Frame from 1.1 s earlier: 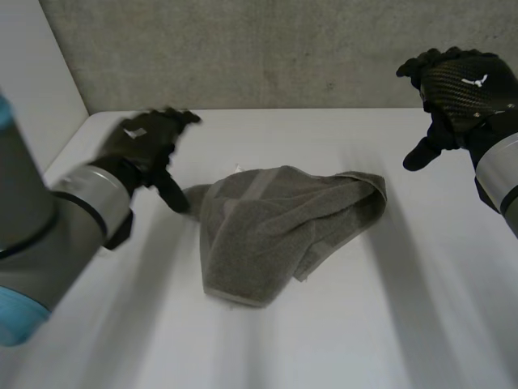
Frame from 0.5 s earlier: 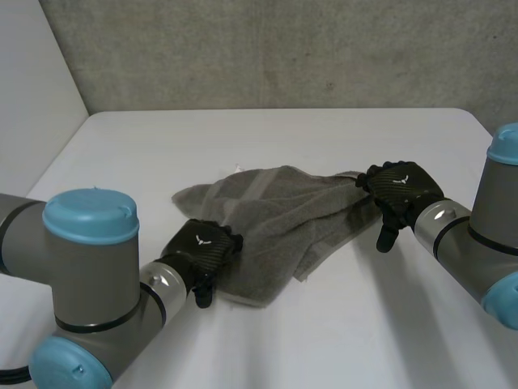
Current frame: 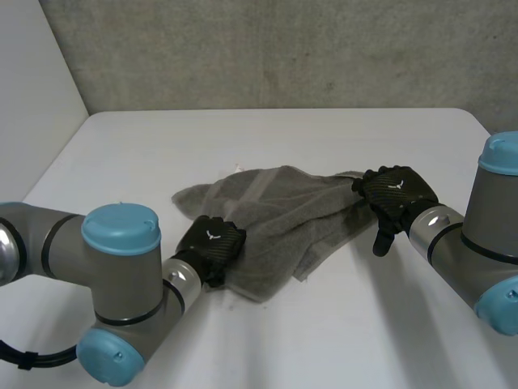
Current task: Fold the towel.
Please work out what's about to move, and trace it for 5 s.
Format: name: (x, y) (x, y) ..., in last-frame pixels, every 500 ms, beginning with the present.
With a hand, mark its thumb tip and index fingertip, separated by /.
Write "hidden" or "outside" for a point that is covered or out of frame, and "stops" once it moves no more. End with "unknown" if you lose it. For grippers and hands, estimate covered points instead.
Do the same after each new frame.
grey towel: (276, 222) (271, 197) (241, 158) (231, 195) (221, 232) (218, 242) (217, 243) (215, 242) (211, 241) (208, 240) (228, 240)
left robot hand: (217, 281)/(239, 247) (210, 143)/(222, 123) (194, 50)/(210, 23) (160, 102)/(172, 78) (127, 153)/(135, 133) (118, 168)/(126, 148) (111, 167)/(120, 148) (107, 170)/(116, 151) (108, 177)/(117, 157) (109, 184)/(119, 164) (119, 196)/(129, 177)
right robot hand: (379, 251)/(355, 187) (373, 255)/(353, 190) (334, 293)/(303, 228) (318, 310)/(289, 242) (303, 327)/(275, 256) (267, 345)/(245, 280) (321, 240)/(308, 206) (349, 190)/(340, 171) (326, 227)/(318, 206) (304, 263)/(296, 241) (323, 253)/(314, 231)

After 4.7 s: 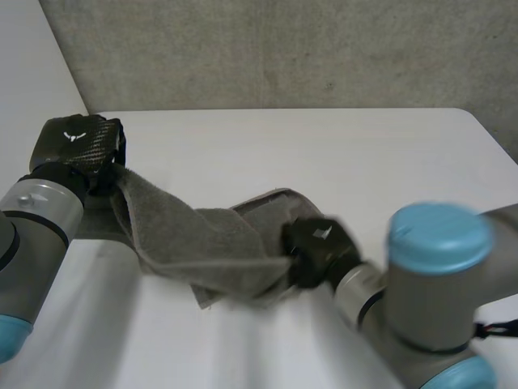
grey towel: (206, 239) (242, 241) (270, 211) (263, 107) (265, 210) (266, 209) (265, 206) (278, 206) (286, 193) (274, 167) (254, 172)
left robot hand: (109, 186)/(119, 166) (126, 203)/(136, 184) (134, 188)/(144, 169) (121, 110)/(129, 88) (142, 244)/(153, 222) (138, 239)/(148, 218) (135, 237)/(145, 216) (99, 206)/(113, 185) (96, 155)/(109, 134) (129, 140)/(139, 119) (129, 220)/(143, 191)
right robot hand: (295, 278)/(287, 255) (341, 236)/(332, 215) (387, 178)/(376, 158) (415, 117)/(406, 93) (401, 272)/(391, 242) (395, 272)/(389, 233) (407, 239)/(413, 220) (451, 176)/(446, 156) (462, 114)/(449, 93) (420, 123)/(410, 103) (403, 216)/(387, 192)

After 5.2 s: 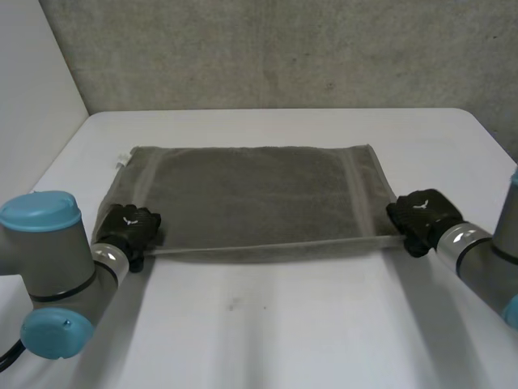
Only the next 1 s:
left robot hand: (137, 268)/(156, 229) (97, 259)/(117, 203) (108, 276)/(124, 241)
right robot hand: (414, 250)/(397, 227) (428, 245)/(414, 223) (427, 249)/(412, 227)

